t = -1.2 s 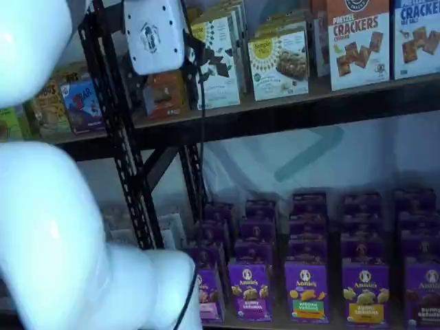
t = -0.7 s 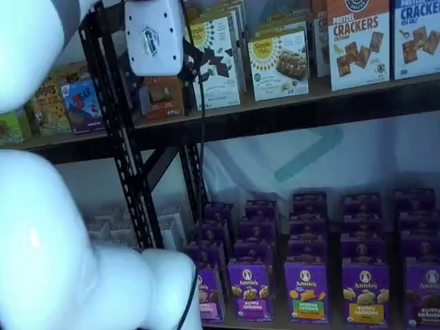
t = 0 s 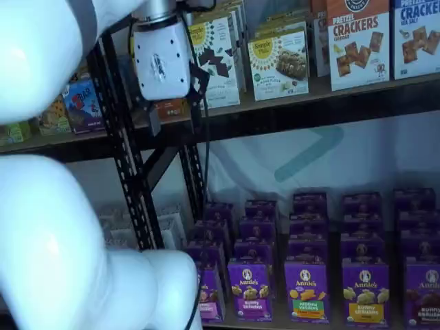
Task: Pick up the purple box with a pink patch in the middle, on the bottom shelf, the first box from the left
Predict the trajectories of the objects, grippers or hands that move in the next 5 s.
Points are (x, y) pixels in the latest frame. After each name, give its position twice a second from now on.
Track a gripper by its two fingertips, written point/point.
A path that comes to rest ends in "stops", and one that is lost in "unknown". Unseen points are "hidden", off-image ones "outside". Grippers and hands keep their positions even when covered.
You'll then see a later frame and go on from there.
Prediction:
gripper: (156, 129)/(194, 127) (162, 147)/(199, 147) (168, 161)/(204, 161) (169, 178)/(204, 180) (176, 195)/(208, 196) (180, 212)/(211, 213) (183, 229)/(212, 231) (181, 243)/(209, 245) (183, 248)/(210, 250) (184, 247)/(211, 249) (191, 250)/(217, 251)

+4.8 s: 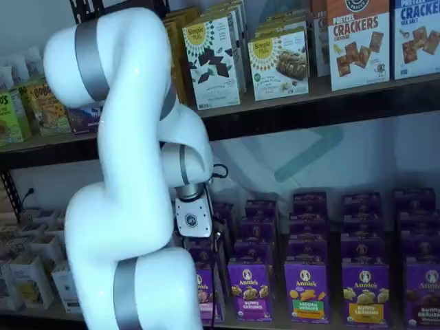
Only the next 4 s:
gripper: (189, 249)/(215, 250) (192, 254)/(218, 256) (189, 257)/(215, 260) (190, 254)/(215, 256) (189, 253)/(214, 255) (191, 256)/(214, 258) (192, 254)/(214, 257) stops

